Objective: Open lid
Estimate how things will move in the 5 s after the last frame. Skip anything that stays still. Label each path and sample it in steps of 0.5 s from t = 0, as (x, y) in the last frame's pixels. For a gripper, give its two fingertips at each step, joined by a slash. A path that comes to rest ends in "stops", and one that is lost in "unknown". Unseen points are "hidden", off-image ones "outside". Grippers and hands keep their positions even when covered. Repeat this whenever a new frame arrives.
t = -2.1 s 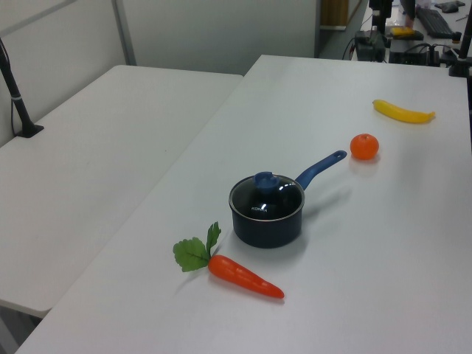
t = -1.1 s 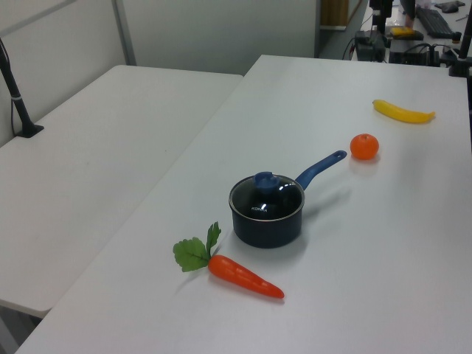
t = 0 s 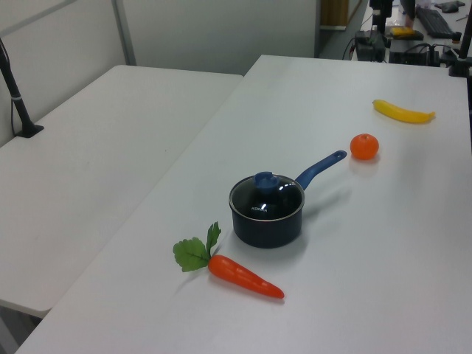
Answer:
gripper: (386, 22)/(377, 30) (386, 22)/(376, 30) (383, 24)/(374, 32) (383, 23)/(374, 31) (383, 22)/(374, 29) (381, 24)/(372, 30) (370, 31)/(358, 38) (333, 75)/(317, 84) (296, 123)/(277, 133) (283, 153)/(263, 167) (278, 168)/(254, 182)

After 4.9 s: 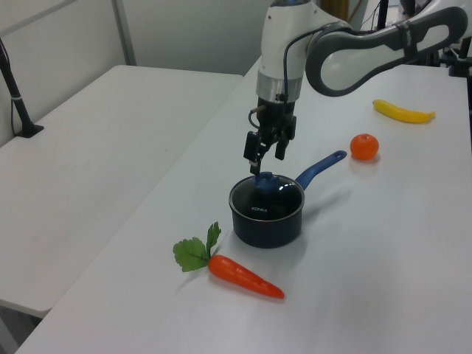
glass lid with blue knob: (266, 196) (266, 196) (266, 196) (266, 197) (265, 198) (266, 193) (272, 168) (289, 128) (304, 126) (301, 141) (299, 149)
gripper: (278, 165)/(255, 179) (275, 177)/(250, 191) (274, 179)/(251, 192) (272, 184)/(253, 195) (271, 185)/(254, 195) (270, 184)/(253, 193) (277, 155)/(260, 164) (295, 113)/(279, 118) (310, 116)/(295, 122) (305, 135)/(290, 141) (306, 138)/(291, 144)

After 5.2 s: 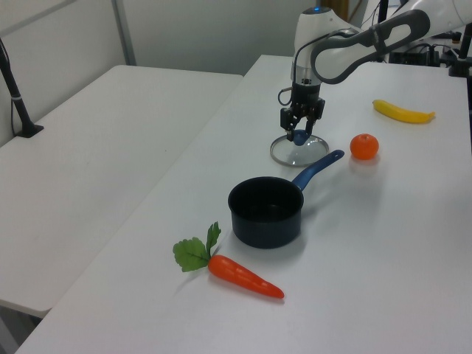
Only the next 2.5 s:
gripper: (308, 138)/(290, 144) (314, 123)/(291, 131) (350, 58)/(331, 67) (390, 38)/(376, 46) (388, 41)/(374, 50) unknown

